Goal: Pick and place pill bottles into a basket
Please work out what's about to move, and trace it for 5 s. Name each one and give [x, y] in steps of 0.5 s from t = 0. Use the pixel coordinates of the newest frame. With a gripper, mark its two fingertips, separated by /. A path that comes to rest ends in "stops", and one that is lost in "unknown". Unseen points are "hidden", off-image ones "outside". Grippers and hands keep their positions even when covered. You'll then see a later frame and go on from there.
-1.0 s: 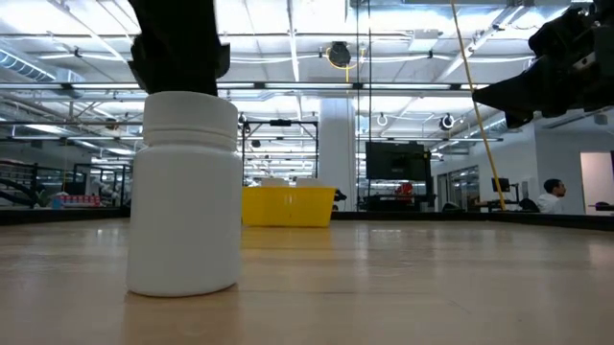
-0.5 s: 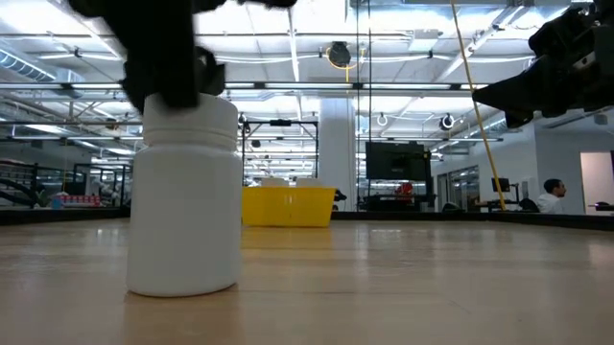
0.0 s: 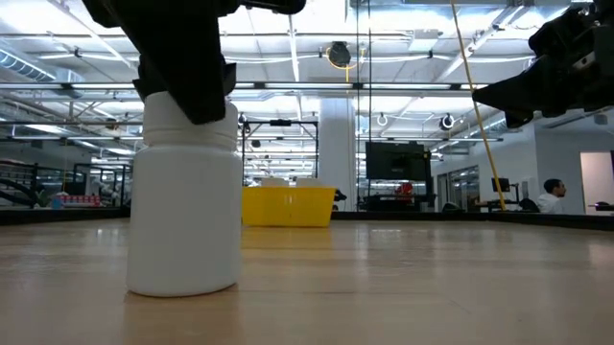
white pill bottle: [185, 195] [210, 174] [234, 153] [259, 132] [252, 130] [261, 155] [258, 183] [263, 190] [268, 196] [272, 200] [272, 200]
yellow basket: [286, 206] [286, 206] [286, 206] [286, 206] [286, 206] [286, 206] [282, 206] [288, 206] [295, 206] stops
robot's left gripper: [211, 169]/[191, 112] [212, 158]/[199, 129] [263, 151]/[270, 133] [270, 126]/[277, 120] [258, 124]/[265, 123] [265, 148]/[273, 148] [261, 177]/[271, 177] [259, 188]/[274, 187] [257, 171]/[273, 168] [267, 108]/[283, 92] [235, 113]/[238, 102]

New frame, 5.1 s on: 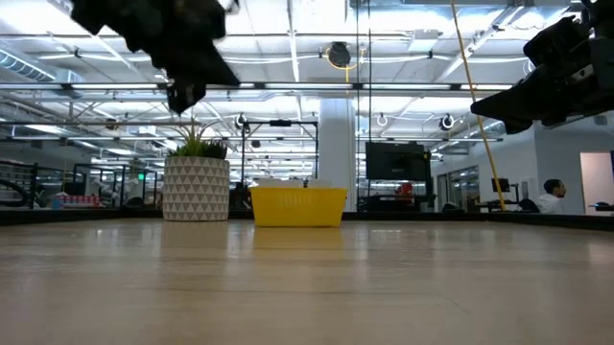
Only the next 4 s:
robot's left gripper: [239, 94]/[240, 91] [185, 34]/[185, 33] [141, 33]/[138, 31] [125, 70]/[121, 67] [130, 75]/[126, 71] stops
robot's right gripper: [473, 117]/[473, 117] [473, 120]/[473, 120] [474, 122]/[473, 122] [474, 122]/[474, 122] [473, 122]/[473, 122] [478, 103]/[478, 103] [483, 109]/[483, 109] stops

